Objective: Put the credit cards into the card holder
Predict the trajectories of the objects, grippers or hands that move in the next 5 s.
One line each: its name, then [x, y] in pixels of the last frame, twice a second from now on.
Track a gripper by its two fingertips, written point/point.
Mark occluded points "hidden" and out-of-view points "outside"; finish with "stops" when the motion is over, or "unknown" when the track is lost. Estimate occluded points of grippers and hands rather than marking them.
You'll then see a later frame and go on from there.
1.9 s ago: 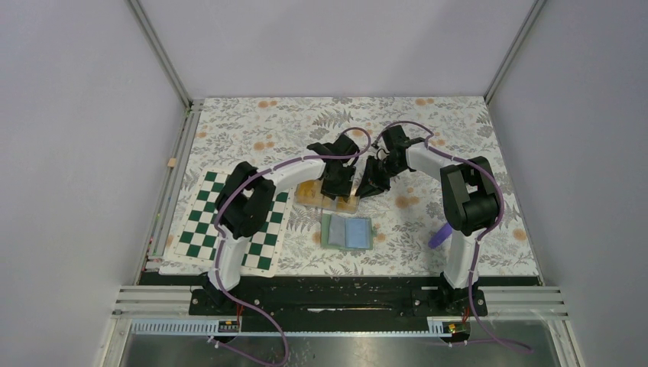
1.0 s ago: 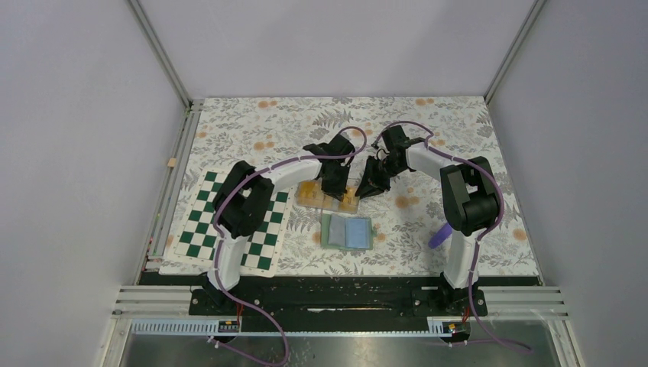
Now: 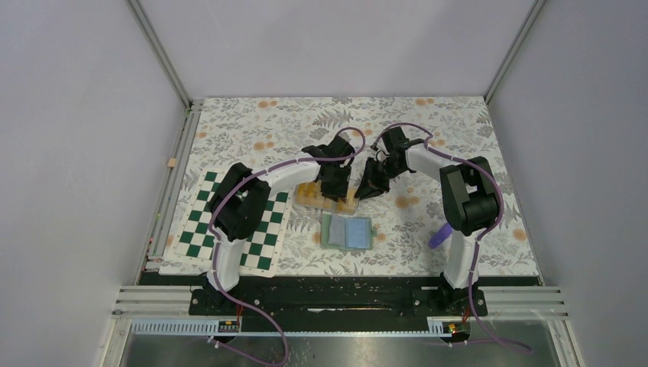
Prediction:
robot's left gripper: [338, 200]/[345, 200] [341, 201]/[341, 201] [342, 200]/[342, 200] [346, 196]/[347, 196] [341, 198]/[342, 198] [340, 200]/[345, 201] [341, 200]/[341, 201] [343, 198]/[343, 198] [354, 195]/[355, 195] [345, 195]/[347, 195] [338, 198]/[346, 200]

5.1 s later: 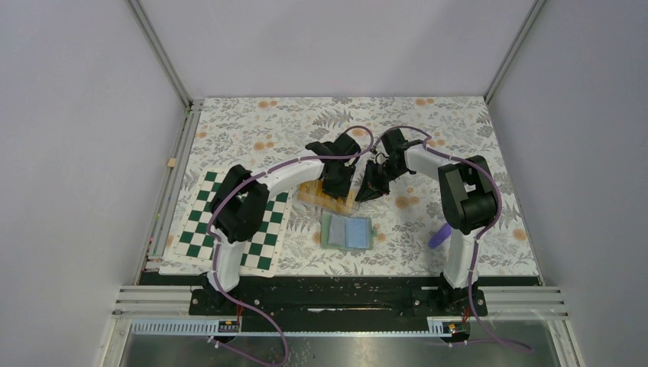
orange credit card: [343, 201] [344, 201] [345, 201] [345, 201] [345, 202] [345, 202] [345, 202] [345, 202] [345, 192] [345, 182] [346, 205]
robot's left gripper: [338, 198]/[345, 200] [339, 198]/[340, 198] [341, 198]/[342, 198] [344, 199]/[345, 199] [352, 194]/[355, 195] [356, 196]/[358, 196] [359, 196]/[361, 196] [354, 202]/[357, 202] [352, 198]/[352, 198] [340, 183]/[340, 184] [348, 205]/[348, 205]
robot's right gripper: [356, 201]/[357, 201] [357, 201]/[357, 202] [359, 202]/[359, 202] [360, 203]/[361, 203] [361, 201]/[361, 202] [362, 202]/[362, 202] [362, 202]/[362, 202] [361, 202]/[362, 202] [356, 193]/[368, 198] [363, 188]/[380, 191] [355, 211]/[361, 213]

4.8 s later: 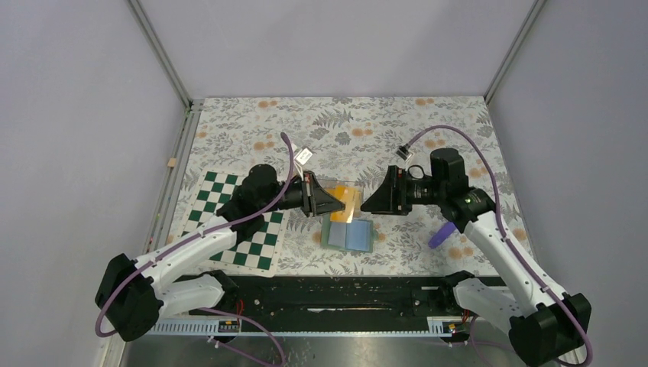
orange credit card: [344, 205] [346, 206] [347, 206] [353, 212] [361, 223] [359, 222] [356, 218] [350, 220] [344, 226] stops
robot's left gripper: [345, 204]/[345, 205] [349, 205]/[350, 206] [321, 201]/[337, 202] [306, 215]/[327, 216] [318, 225]/[337, 225] [343, 219]/[349, 217] [353, 225]/[354, 225] [346, 226]/[346, 226] [340, 235]/[341, 235] stops
robot's right gripper: [361, 207]/[370, 210] [349, 205]/[349, 205] [349, 207]/[349, 207] [350, 207]/[350, 207] [364, 223]/[364, 223] [361, 220]/[361, 220] [359, 217]/[359, 217] [364, 230]/[376, 237] [370, 244]/[382, 251] [369, 239]/[375, 242] [369, 239]/[373, 242]

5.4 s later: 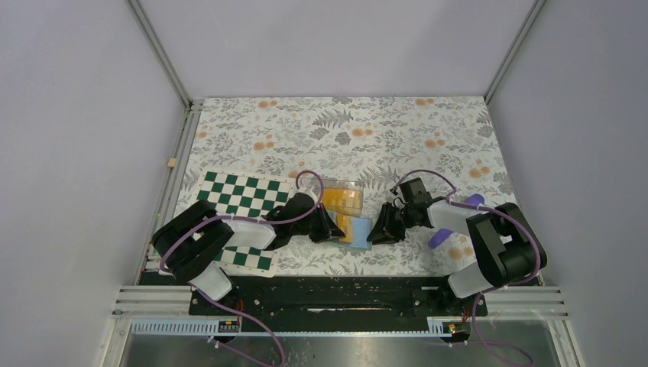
robot's left gripper: [344, 235]/[344, 235] [341, 235]/[341, 235] [345, 236]/[346, 236] [342, 240]/[342, 239] [344, 241]/[344, 241] [345, 245]/[352, 242] [335, 245]/[355, 243] [336, 245]/[356, 247] [337, 245]/[361, 251] [330, 235]/[358, 239] [339, 238]/[364, 242]

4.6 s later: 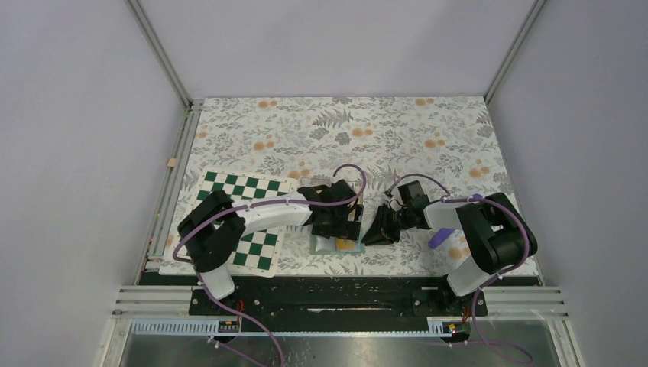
green card holder with blue sleeves: [337, 237] [337, 237] [337, 237] [346, 236] [353, 237] [358, 237] stops
robot's left gripper: [330, 237]/[357, 240] [338, 236]/[364, 240] [306, 235]/[331, 231] [326, 240]/[347, 236] [351, 239]/[371, 237] [354, 241]/[365, 239] [353, 242]/[360, 241] [354, 242]/[355, 242] [354, 242]/[357, 242] [354, 241]/[360, 240] [358, 236]/[365, 233]
robot's right gripper: [362, 241]/[365, 242] [362, 241]/[365, 243] [362, 241]/[364, 243] [363, 242]/[365, 243] [366, 244]/[370, 247] [375, 246]/[384, 250] [375, 233]/[381, 235] [375, 235]/[379, 237] [369, 234]/[372, 235] stops

